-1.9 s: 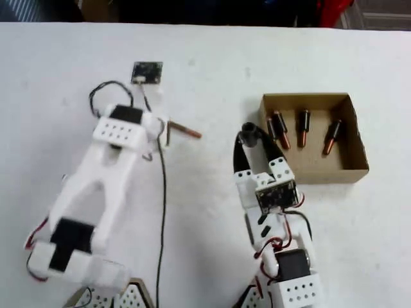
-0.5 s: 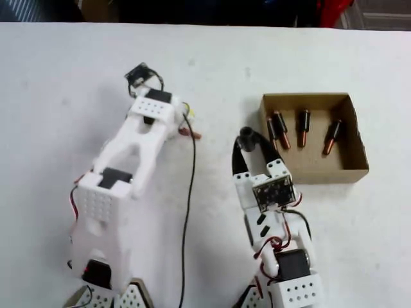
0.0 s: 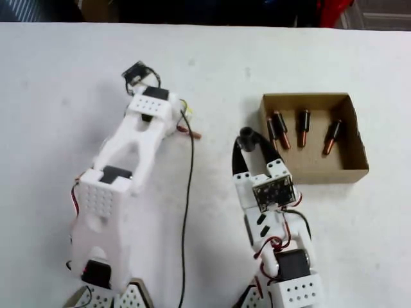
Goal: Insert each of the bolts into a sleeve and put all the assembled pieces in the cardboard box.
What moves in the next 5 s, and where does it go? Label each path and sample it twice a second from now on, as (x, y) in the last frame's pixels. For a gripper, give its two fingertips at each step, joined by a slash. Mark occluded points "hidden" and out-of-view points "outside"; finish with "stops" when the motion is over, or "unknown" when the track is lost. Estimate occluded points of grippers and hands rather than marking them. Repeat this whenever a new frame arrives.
copper bolt: (184, 130) (172, 144) (165, 159) (167, 175) (167, 169) (164, 150) (163, 121) (166, 116) (171, 130) (173, 134) (175, 135)
black sleeve: (247, 139) (247, 140) (242, 145) (230, 153) (222, 157) (219, 158) (208, 156) (196, 157) (186, 160) stops
left gripper: (166, 135)/(183, 119) (163, 137)/(171, 133) (160, 149)/(170, 149) (166, 165)/(175, 167) (166, 157)/(175, 160) (163, 137)/(174, 140) (158, 109)/(171, 111) (157, 103)/(173, 105) (159, 115)/(177, 117) (161, 119)/(178, 122) (162, 121)/(180, 123)
right gripper: (238, 138)/(254, 132) (238, 138)/(254, 132) (232, 144)/(248, 137) (220, 153)/(235, 146) (213, 158)/(228, 149) (210, 158)/(226, 152) (198, 156)/(215, 150) (186, 160)/(202, 149) (175, 167)/(191, 151) stops

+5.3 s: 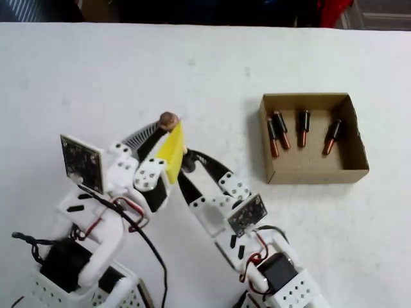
copper bolt: (175, 134) (181, 143) (183, 162) (186, 164) (188, 169) (192, 165) (195, 162) (213, 153) (231, 147) (259, 144) (281, 144)
black sleeve: (187, 160) (187, 162) (186, 164) (185, 165) (187, 166) (192, 164) (195, 163) (213, 154) (231, 147) (259, 144) (281, 145)
left gripper: (163, 121)/(180, 122) (169, 131)/(186, 132) (172, 150)/(189, 151) (175, 151)/(219, 167) (178, 138)/(216, 154) (152, 137)/(171, 145) (119, 141)/(123, 142) (84, 161)/(87, 163) (77, 177)/(81, 178) (96, 182)/(100, 183) (104, 189)/(109, 190)
right gripper: (177, 167)/(193, 151) (177, 167)/(192, 152) (176, 167)/(191, 154) (175, 167)/(191, 155) (177, 167)/(192, 155) (181, 165)/(197, 154) (185, 162)/(202, 153) (203, 153)/(220, 145) (221, 145)/(239, 139) (250, 141)/(268, 137) (270, 141)/(289, 139)

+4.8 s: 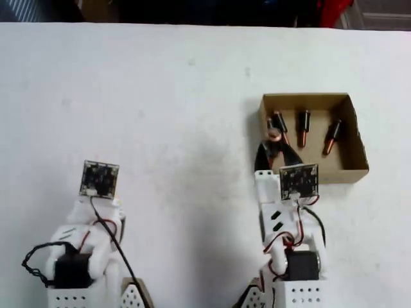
copper bolt: (272, 146) (293, 141) (309, 128) (321, 131) (321, 131) (319, 130) hidden hidden hidden hidden (319, 129)
black sleeve: (273, 146) (293, 142) (309, 127) (321, 127) (322, 126) (320, 125) hidden hidden hidden hidden (319, 123)
assembled bolt and sleeve: (304, 128) (304, 128) (304, 128) (303, 128) (300, 127) (295, 126) hidden hidden hidden hidden (293, 125)
right gripper: (263, 142)/(281, 141) (282, 138)/(302, 136) (300, 126)/(318, 125) (313, 125)/(329, 127) (312, 125)/(331, 128) (308, 124)/(331, 128) (305, 121)/(330, 123) (301, 116)/(327, 115) (297, 111)/(324, 107) (283, 140)/(301, 137) (269, 169)/(278, 167)

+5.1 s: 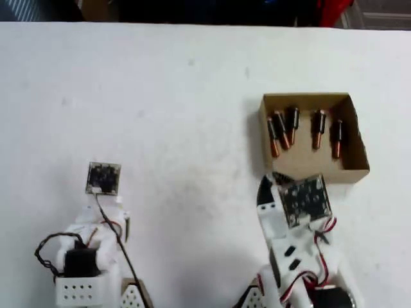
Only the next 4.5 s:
right gripper: (266, 175)/(274, 173) (266, 180)/(273, 177) (266, 185)/(273, 182) (263, 197)/(270, 194) (270, 206)/(277, 204) (275, 208)/(281, 205) stops

